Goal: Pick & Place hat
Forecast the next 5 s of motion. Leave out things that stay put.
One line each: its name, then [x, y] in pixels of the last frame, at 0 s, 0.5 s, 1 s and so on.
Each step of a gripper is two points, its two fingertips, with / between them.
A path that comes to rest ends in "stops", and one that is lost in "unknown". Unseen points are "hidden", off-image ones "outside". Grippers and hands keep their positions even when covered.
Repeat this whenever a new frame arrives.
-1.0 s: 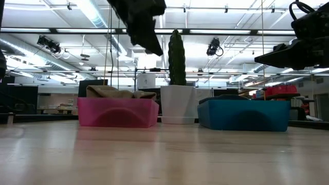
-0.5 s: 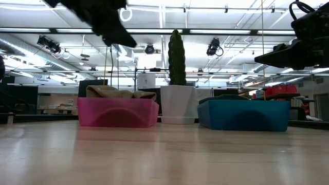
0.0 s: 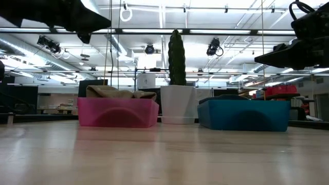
robot's left gripper: [112, 24]/[112, 23] [89, 4]/[88, 3] outside outside outside [79, 24]/[78, 23] [78, 41]/[77, 41] stops

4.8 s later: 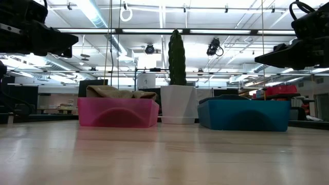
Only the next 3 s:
robot's left gripper: [79, 40]/[77, 39] [79, 40]/[77, 39] [78, 45]/[76, 45] [78, 47]/[76, 46] [77, 72]/[75, 71] [76, 76]/[75, 76] [76, 76]/[75, 76]

